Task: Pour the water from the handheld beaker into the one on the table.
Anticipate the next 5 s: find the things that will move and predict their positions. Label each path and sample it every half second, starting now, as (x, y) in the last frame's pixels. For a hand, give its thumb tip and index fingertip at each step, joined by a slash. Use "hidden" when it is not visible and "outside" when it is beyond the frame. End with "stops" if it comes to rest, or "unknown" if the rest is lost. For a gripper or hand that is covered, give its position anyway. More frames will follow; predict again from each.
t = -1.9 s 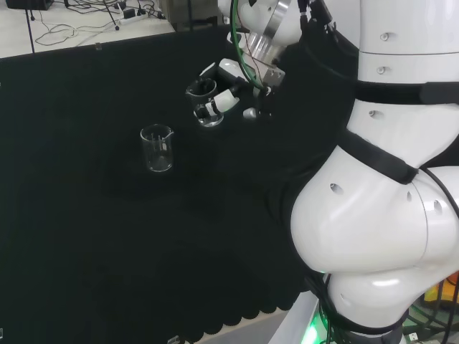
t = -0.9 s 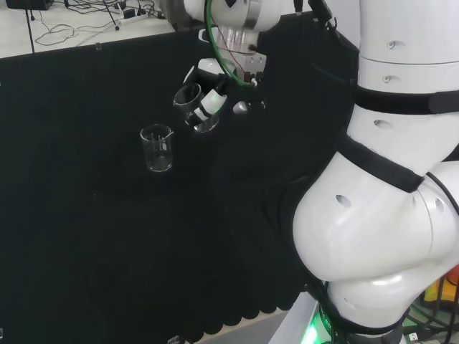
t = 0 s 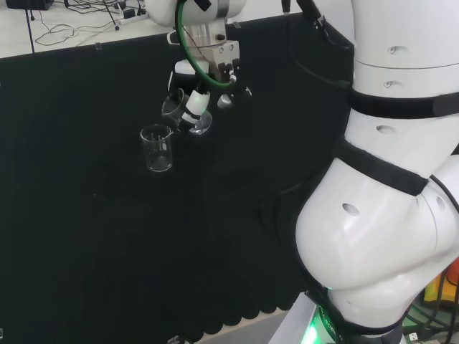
five-fingered robot hand: (182, 128)/(173, 97) (180, 130)/(171, 99) (179, 133)/(169, 102) (179, 134)/(169, 103) (179, 134)/(169, 103) (178, 134)/(167, 104) stops

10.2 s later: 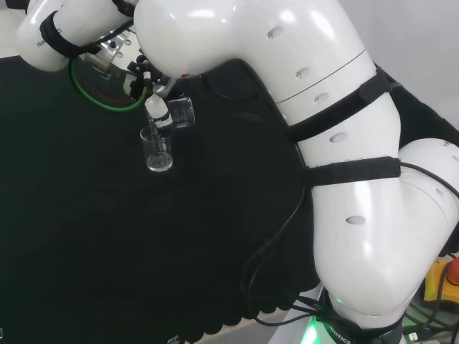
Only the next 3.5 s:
clear glass beaker: (171, 115) (171, 115) (170, 114) (169, 114) (169, 111) (170, 108) (173, 105) (179, 103)
five-fingered robot hand: (168, 132)/(158, 104) (168, 132)/(158, 104) (167, 131)/(157, 104) (166, 131)/(156, 104) (166, 129)/(156, 101) (166, 125)/(157, 97) (171, 123)/(160, 93) (176, 120)/(165, 90)

